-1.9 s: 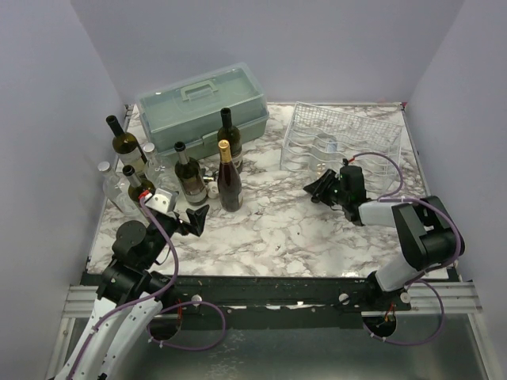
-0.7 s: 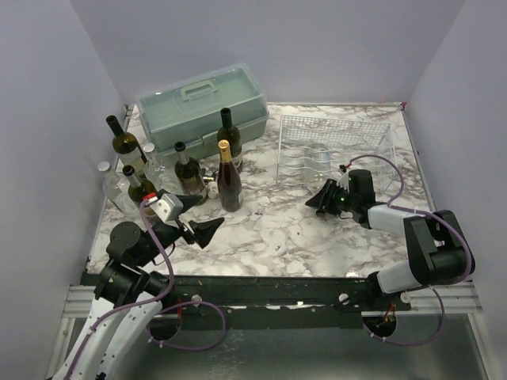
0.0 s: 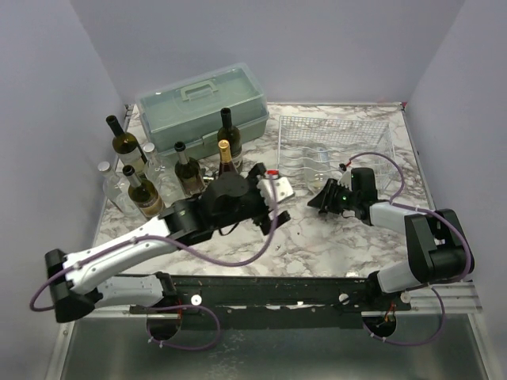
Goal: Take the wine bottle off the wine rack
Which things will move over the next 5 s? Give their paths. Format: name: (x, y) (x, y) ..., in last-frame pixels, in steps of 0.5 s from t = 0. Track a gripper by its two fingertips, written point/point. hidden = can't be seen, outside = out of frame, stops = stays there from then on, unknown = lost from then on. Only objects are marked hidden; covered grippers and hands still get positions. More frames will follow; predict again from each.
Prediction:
clear glass bottle: (318, 170) (318, 170) (318, 170) (319, 174) (319, 181) (319, 188) (319, 192) (317, 197) (314, 201) (311, 195) (307, 188)
robot's left gripper: (273, 183)/(288, 213) (295, 165)/(300, 191) (304, 160)/(305, 176) (304, 163)/(305, 169) (303, 166)/(304, 169) (302, 164)/(302, 168) (299, 162)/(300, 166) (299, 159)/(301, 169) (301, 148)/(308, 165) (302, 134)/(314, 158) (287, 153)/(299, 183)
robot's right gripper: (309, 204)/(315, 206) (309, 204)/(315, 206) (309, 204)/(315, 206) (310, 206)/(315, 209) (312, 221)/(318, 223) (316, 227)/(323, 230) (318, 223)/(325, 226) (321, 226)/(327, 229) (324, 225)/(331, 227) (326, 216)/(333, 218) (324, 210)/(331, 211)

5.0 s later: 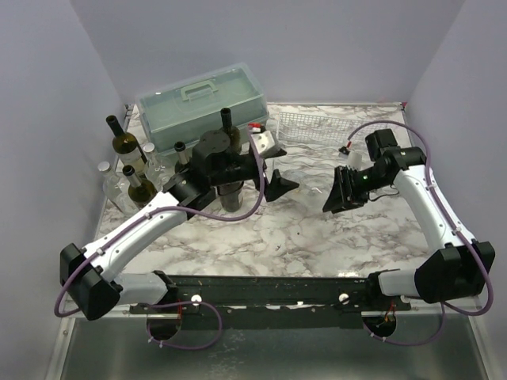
clear glass bottle: (307, 188) (301, 196) (298, 214) (293, 224) (287, 227) (289, 227) (289, 227) (290, 229) (281, 229) (259, 227) (242, 224)
robot's left gripper: (287, 153)/(299, 183) (273, 170)/(283, 203) (287, 197)/(296, 226) (265, 205)/(283, 226) (239, 223)/(257, 223) (211, 230)/(226, 212) (184, 238)/(198, 220) (174, 234)/(189, 217) (176, 226)/(191, 211) (173, 219)/(191, 207) (171, 217)/(190, 207)
robot's right gripper: (324, 210)/(331, 211) (332, 202)/(338, 199) (340, 216)/(340, 216) (332, 223)/(334, 210) (309, 235)/(298, 205) (263, 249)/(254, 221) (247, 235)/(246, 217) (248, 229)/(248, 221) (246, 218)/(247, 210) (235, 217)/(235, 208) (228, 206)/(229, 198)

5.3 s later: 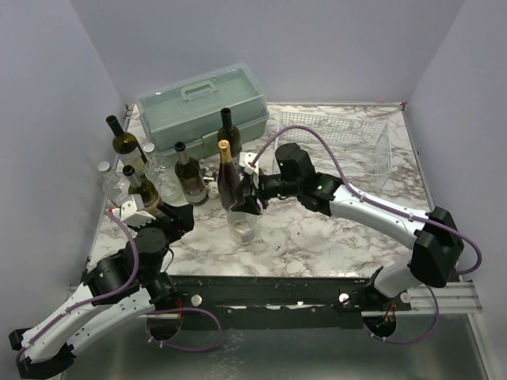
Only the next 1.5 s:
robot's left gripper: (170, 215)/(190, 205) (175, 213)/(202, 211) (182, 211)/(211, 217) (180, 209)/(209, 216)
robot's right gripper: (231, 209)/(232, 194) (254, 215)/(253, 184) (331, 168)/(359, 154) (370, 159)/(404, 161)

